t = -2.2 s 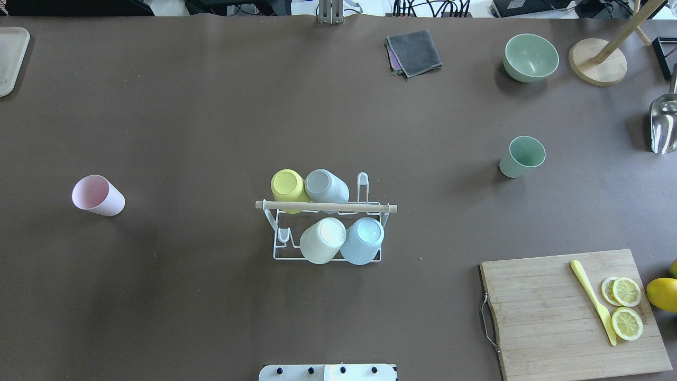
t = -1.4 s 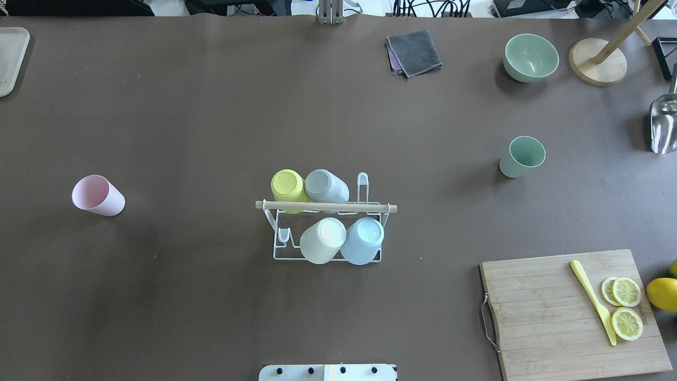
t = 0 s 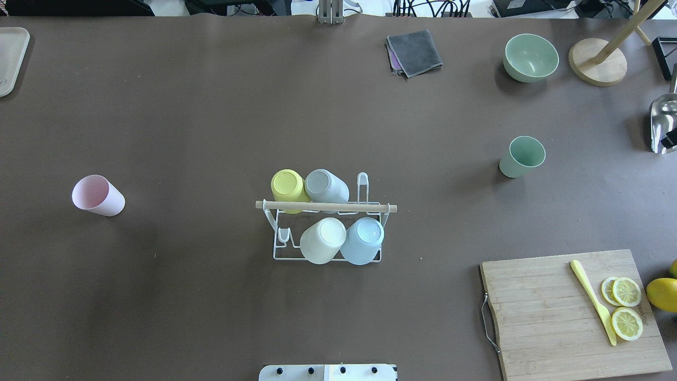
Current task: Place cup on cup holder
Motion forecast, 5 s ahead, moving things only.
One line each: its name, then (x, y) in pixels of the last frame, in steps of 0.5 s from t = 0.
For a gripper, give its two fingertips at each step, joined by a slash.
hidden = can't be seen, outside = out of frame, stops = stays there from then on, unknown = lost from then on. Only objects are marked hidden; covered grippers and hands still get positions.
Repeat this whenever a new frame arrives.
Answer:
robot's left gripper: outside outside outside outside outside outside outside/(15, 83) (19, 84)/(59, 96) (37, 103)/(75, 108) (61, 132)/(96, 139) (85, 158)/(120, 166)
robot's right gripper: (666, 146)/outside (618, 124)/(654, 104) (566, 118)/(601, 95) (524, 118)/(557, 91) (504, 110)/(532, 79) (488, 118)/(511, 90) (496, 143)/(510, 112) (496, 155)/(506, 124) (502, 166)/(508, 134) (504, 173)/(509, 141) (511, 178)/(515, 145)

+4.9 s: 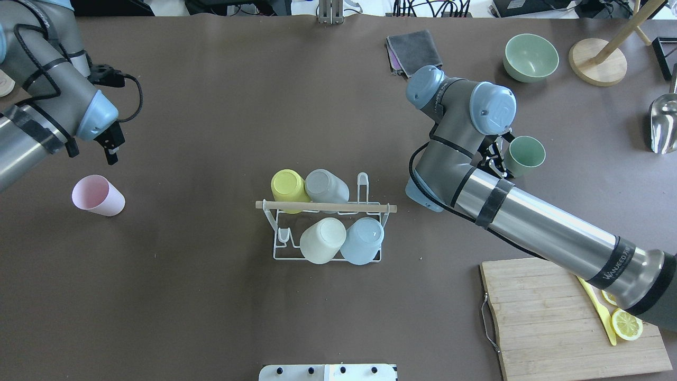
mint green cup: (523, 157) (523, 158) (524, 159) (531, 161) (534, 163) (536, 163) (538, 164) (540, 165) (544, 165) (547, 158) (553, 144)
robot's left gripper: (79, 153)/(114, 160) (98, 170)/(131, 179) (98, 180)/(131, 189) (97, 184)/(129, 194) (94, 184)/(126, 195) (95, 185)/(127, 196) (97, 188)/(129, 198) (97, 195)/(130, 205) (95, 198)/(128, 208) (98, 204)/(122, 212) (83, 197)/(107, 207)
robot's right gripper: (510, 176)/(513, 144) (516, 183)/(518, 150) (519, 185)/(520, 152) (530, 190)/(531, 156) (532, 189)/(533, 155) (533, 189)/(534, 155) (534, 190)/(535, 156) (535, 191)/(536, 157) (538, 187)/(538, 162) (543, 178)/(542, 153) (555, 156)/(552, 131)

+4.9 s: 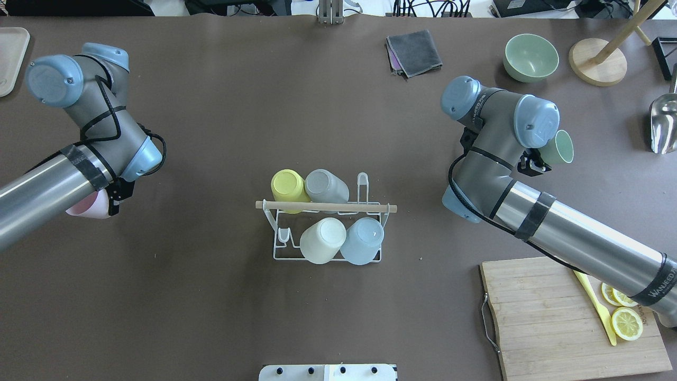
pink cup: (91, 200) (64, 169) hidden hidden (102, 93) (153, 90) (193, 103) (211, 118) (227, 143) (248, 176) (265, 198)
mint green cup: (551, 148) (567, 118) hidden (553, 110) (529, 110) (500, 107) (469, 95) (420, 90) (387, 107) (368, 135) (362, 149)
robot's left gripper: (86, 200)/(110, 209) (64, 173)/(87, 185) (46, 131)/(68, 148) (69, 105)/(87, 126) (113, 85)/(132, 105) (162, 70)/(182, 88) (205, 86)/(223, 100) (217, 104)/(230, 123) (241, 120)/(255, 144) (258, 155)/(276, 179) (270, 186)/(292, 210)
robot's right gripper: (552, 160)/(550, 136) (562, 141)/(557, 115) (560, 134)/(558, 107) (536, 126)/(542, 99) (502, 129)/(513, 106) (475, 124)/(485, 100) (443, 111)/(453, 84) (393, 89)/(410, 64) (346, 115)/(365, 92) (333, 144)/(353, 122) (332, 155)/(351, 133)

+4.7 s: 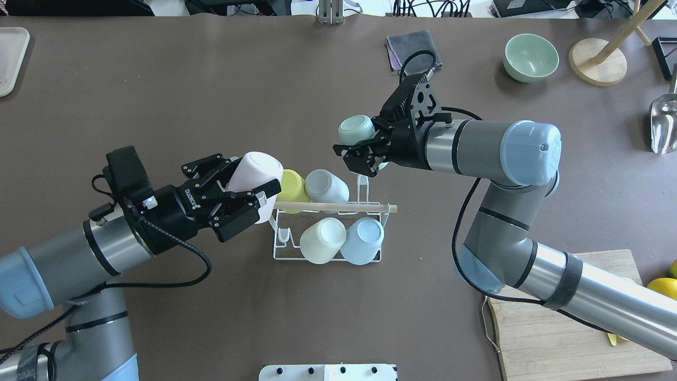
pink cup: (254, 185) (270, 203) (286, 219) (290, 220) (289, 224) (287, 227) (285, 234) (284, 240) (284, 245) stops
mint green cup: (363, 143) (361, 152) (359, 161) (358, 164) (364, 172) (363, 173) (362, 178) (362, 182) stops
robot's left gripper: (262, 167)/(281, 191) (275, 189)/(298, 214) (288, 191)/(312, 217) (291, 194)/(315, 219) (291, 197)/(314, 222) (289, 198)/(312, 224) (287, 199)/(309, 225) (274, 199)/(303, 234) (275, 194)/(305, 232) (255, 161)/(284, 201) (182, 107)/(211, 140)
robot's right gripper: (332, 148)/(352, 126) (331, 158)/(350, 135) (331, 163)/(350, 140) (332, 170)/(350, 147) (337, 175)/(354, 153) (335, 176)/(353, 153) (333, 180)/(358, 149) (333, 181)/(358, 150) (328, 178)/(355, 148) (346, 163)/(375, 134) (409, 136)/(443, 114)

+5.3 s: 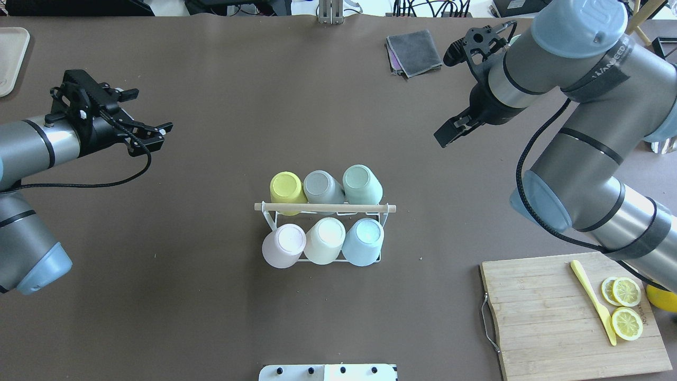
robot's left gripper: (138, 94)/(168, 124) (92, 109)/(122, 136) (23, 128)/(60, 145) outside outside outside outside outside outside outside outside
robot's right gripper: (447, 143)/(484, 123) (551, 140)/(594, 122) (657, 159)/outside outside outside outside outside outside outside outside outside

